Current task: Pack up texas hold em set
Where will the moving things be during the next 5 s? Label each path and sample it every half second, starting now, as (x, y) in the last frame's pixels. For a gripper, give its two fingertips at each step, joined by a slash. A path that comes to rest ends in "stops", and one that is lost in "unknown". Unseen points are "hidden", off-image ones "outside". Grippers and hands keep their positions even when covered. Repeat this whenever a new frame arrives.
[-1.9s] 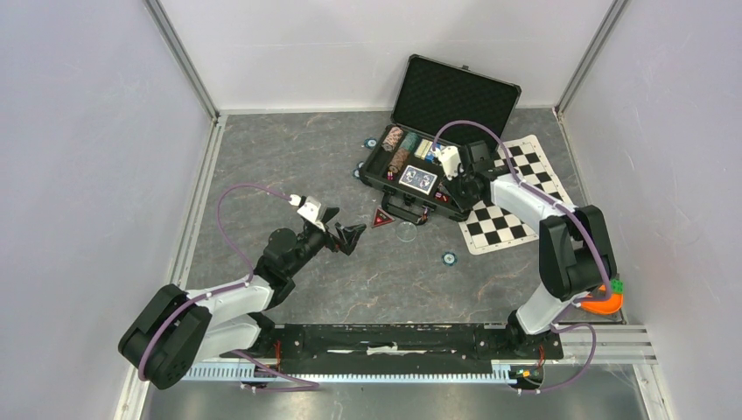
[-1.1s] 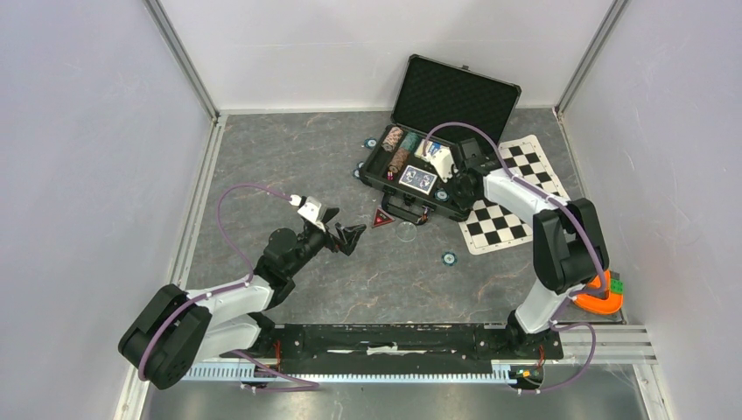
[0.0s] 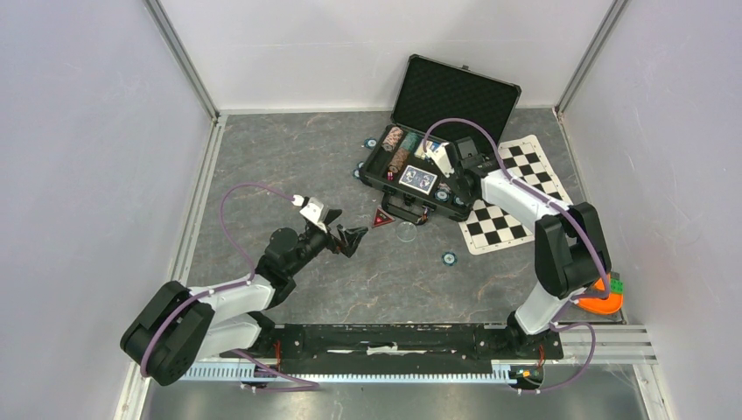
teal and white poker chip: (442, 195) (442, 195) hidden hidden hidden hidden hidden (461, 200) stops
robot's right gripper: (469, 195)/(474, 191) (449, 191)/(458, 182) (424, 201)/(449, 185) (423, 211)/(446, 195) (421, 206)/(443, 189) (423, 207)/(442, 194) (433, 198)/(443, 192) (435, 196)/(444, 191) (441, 190)/(441, 190) (446, 186)/(446, 186) (455, 188)/(455, 188)

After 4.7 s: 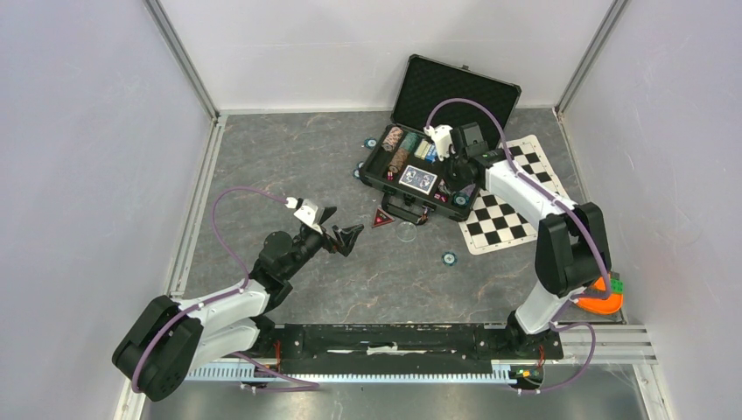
robot's left gripper: (337, 208)/(362, 224) (337, 207)/(362, 223) (337, 207)/(362, 223) (337, 207)/(362, 223) (337, 207)/(362, 223) (334, 208)/(359, 222) (319, 207)/(345, 207) stops
robot's right gripper: (449, 184)/(449, 184) (459, 191)/(459, 191) (460, 195)/(461, 195) (462, 195)/(470, 190) (462, 193)/(472, 187) (464, 209)/(497, 199) (458, 239)/(490, 237) (441, 264)/(467, 262) (435, 257)/(456, 256) (442, 256)/(457, 256) (441, 251)/(460, 250)

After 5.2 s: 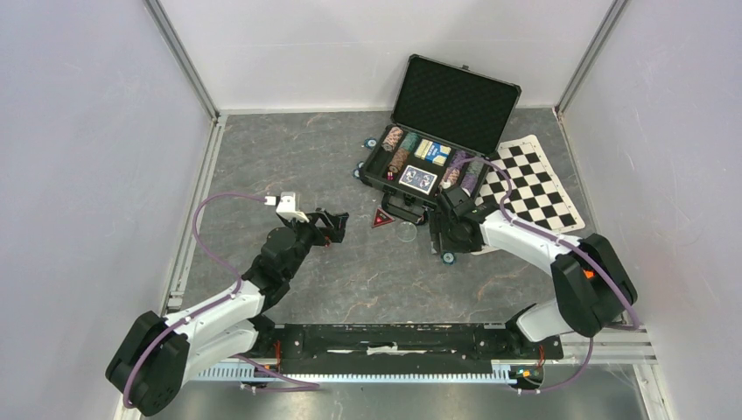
teal and white poker chip: (449, 258) (449, 258) (448, 256) (427, 251) (374, 255) (322, 261) hidden hidden hidden hidden hidden
robot's left gripper: (320, 213)/(346, 213) (319, 212)/(346, 212) (319, 212)/(346, 212) (358, 212)/(379, 214) (380, 217)/(397, 210) (321, 234)/(350, 228) (306, 260)/(337, 256) (300, 265)/(331, 261) (300, 271)/(331, 268) (304, 271)/(334, 267) (306, 267)/(333, 262)
robot's right gripper: (436, 251)/(461, 249) (440, 257)/(459, 256) (444, 255)/(455, 254) (440, 244)/(451, 242) (430, 236)/(445, 231) (419, 240)/(438, 232) (418, 227)/(444, 216) (366, 240)/(376, 209) (341, 251)/(339, 219) (341, 258)/(337, 227) (352, 267)/(350, 237)

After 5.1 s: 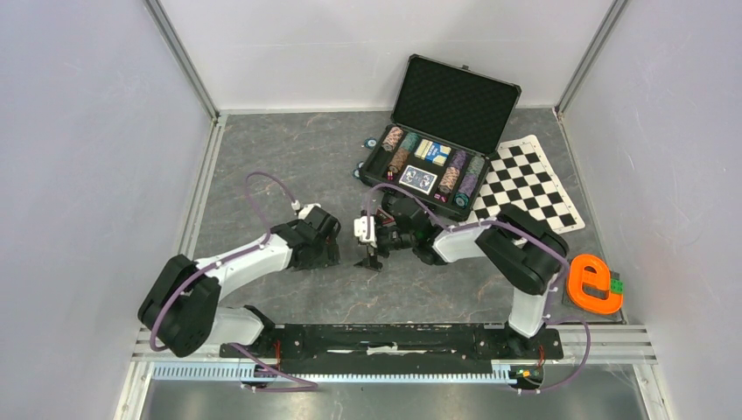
robot's left gripper: (307, 265)/(333, 261) (312, 262)/(331, 259) (315, 259)/(332, 256) (311, 265)/(330, 264) (313, 263)/(331, 262) (319, 263)/(331, 262) (329, 257)/(339, 256) (309, 264)/(333, 263) (298, 261)/(329, 258) stops
robot's right gripper: (353, 264)/(351, 233) (356, 256)/(356, 222) (367, 247)/(373, 213) (386, 241)/(403, 209) (404, 245)/(427, 219) (405, 251)/(427, 225) (402, 240)/(427, 221) (406, 243)/(432, 226) stops

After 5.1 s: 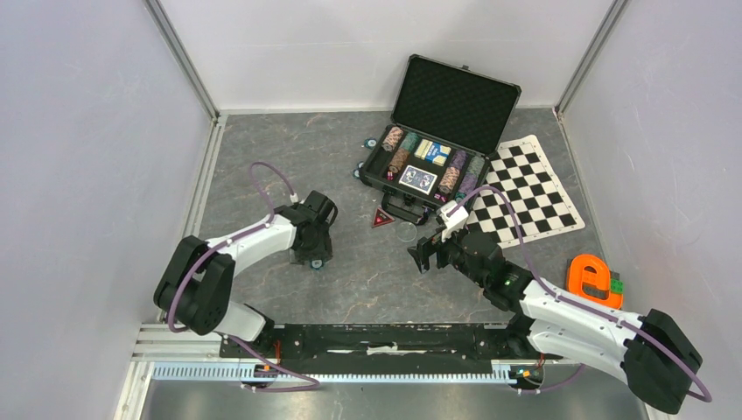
teal and white poker chip: (317, 263) (317, 263) (317, 263) (327, 263) (351, 264) hidden hidden hidden hidden (450, 285) (450, 285)
robot's left gripper: (304, 262)/(325, 259) (308, 262)/(324, 260) (310, 264)/(324, 262) (319, 263)/(331, 262) (347, 262)/(358, 263) (350, 264)/(361, 266) (357, 258)/(367, 260) (357, 256)/(367, 259) (360, 257)/(367, 261) (355, 256)/(378, 270) (404, 260)/(431, 277)
robot's right gripper: (408, 247)/(434, 230) (408, 248)/(433, 230) (408, 248)/(433, 230) (408, 249)/(433, 231) (407, 250)/(429, 237) (395, 243)/(415, 235) (396, 238)/(417, 234) (382, 240)/(399, 242) (371, 245)/(382, 248) (388, 235)/(405, 236) (468, 233)/(501, 239)

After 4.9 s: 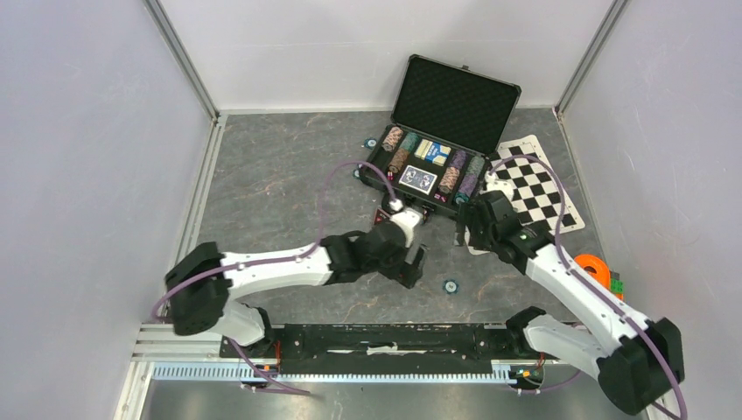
robot's left gripper: (393, 257)/(420, 273) (429, 275)/(455, 293) (436, 275)/(461, 293) (439, 277)/(463, 294) (442, 280)/(455, 289) (428, 276)/(439, 283) (402, 275)/(412, 282) (397, 275)/(407, 282) (403, 266)/(413, 273) (403, 270)/(413, 278) (408, 272)/(417, 281)
robot's right gripper: (458, 234)/(489, 238) (523, 210)/(557, 228) (526, 212)/(561, 230) (524, 213)/(558, 231) (522, 215)/(555, 232) (507, 223)/(540, 237) (452, 260)/(477, 260) (427, 272)/(440, 272) (423, 270)/(435, 270) (418, 264)/(428, 264) (414, 267)/(422, 268)

